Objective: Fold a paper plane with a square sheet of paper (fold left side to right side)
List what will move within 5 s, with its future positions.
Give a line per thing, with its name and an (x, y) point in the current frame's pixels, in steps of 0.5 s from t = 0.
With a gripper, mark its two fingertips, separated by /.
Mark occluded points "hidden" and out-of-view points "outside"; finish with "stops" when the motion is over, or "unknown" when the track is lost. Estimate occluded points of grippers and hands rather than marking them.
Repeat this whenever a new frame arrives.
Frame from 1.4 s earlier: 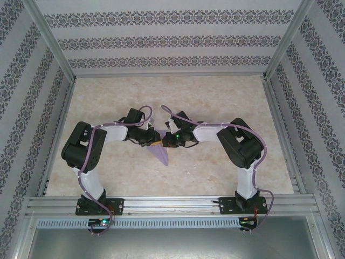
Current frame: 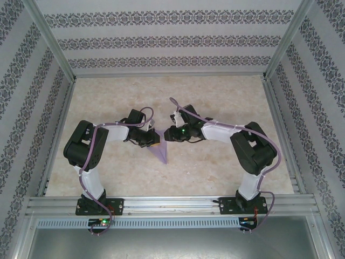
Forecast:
robot's right gripper: (164, 139)/(168, 139) (163, 154)/(163, 154) (161, 160)/(161, 160) (160, 161)/(160, 161) (160, 162)/(160, 162) (160, 163)/(160, 163) (161, 164)/(161, 164) (163, 164)/(163, 164) (161, 154)/(161, 154) stops

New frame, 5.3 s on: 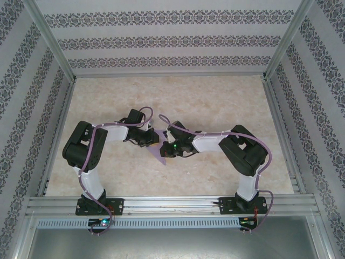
robot's left gripper: (158, 143)/(159, 142) (155, 134)/(157, 133) (155, 145)/(156, 144) (159, 144)/(160, 144) (161, 140)/(162, 140) (159, 141)/(160, 141) (159, 140)/(159, 140) (157, 137)/(158, 136) (155, 133)/(156, 133) (154, 127)/(154, 127) (146, 119)/(146, 118)

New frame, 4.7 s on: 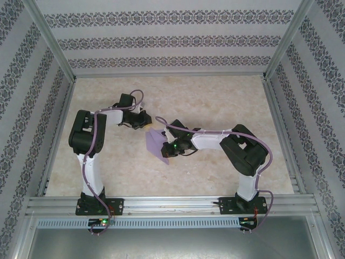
robot's left gripper: (151, 123)/(152, 123) (148, 124)/(148, 123) (162, 141)/(163, 141) stops
robot's right gripper: (164, 156)/(164, 156) (166, 157)/(166, 157) (166, 157)/(166, 157) (166, 156)/(166, 156) (169, 149)/(169, 149) (165, 153)/(165, 153) (162, 153)/(162, 153) (162, 155)/(162, 155) (163, 158)/(163, 158) (164, 161)/(164, 161) (167, 165)/(167, 165)

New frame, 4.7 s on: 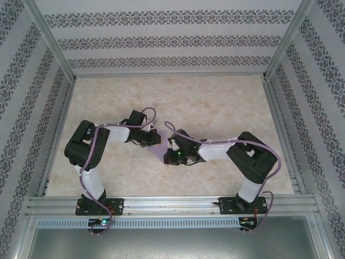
robot's left gripper: (161, 142)/(161, 142) (161, 142)/(161, 142) (161, 142)/(161, 142) (160, 142)/(161, 142) (159, 139)/(159, 139) (161, 148)/(162, 148) (162, 148)/(162, 148) (161, 148)/(162, 148) (161, 147)/(161, 147) (158, 139)/(158, 139) (154, 131)/(155, 130)
robot's right gripper: (165, 162)/(165, 162) (170, 167)/(170, 167) (162, 151)/(162, 151) stops

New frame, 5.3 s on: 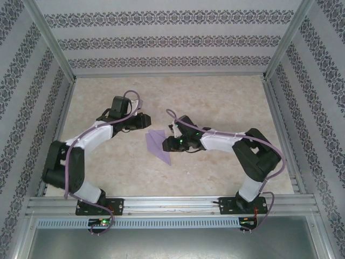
purple folded paper: (158, 145) (158, 145) (158, 145) (158, 145) (159, 143) (172, 119) (173, 111) (168, 112) (166, 112) (165, 111) (165, 108)
robot's left gripper: (148, 122)/(151, 122) (135, 128)/(140, 127) (134, 127)/(139, 126) (134, 127)/(139, 126) (136, 126)/(142, 126) (148, 115)/(151, 114) (160, 111)/(161, 109) (164, 110)/(165, 108) stops
robot's right gripper: (164, 148)/(169, 148) (168, 143)/(173, 143) (164, 145)/(167, 145) (163, 144)/(165, 144) (165, 142)/(165, 142) (177, 118)/(177, 118) (177, 111)/(177, 111) (172, 112)/(172, 112) (170, 112)/(170, 112) (169, 111)/(170, 111) (180, 110)/(182, 111)

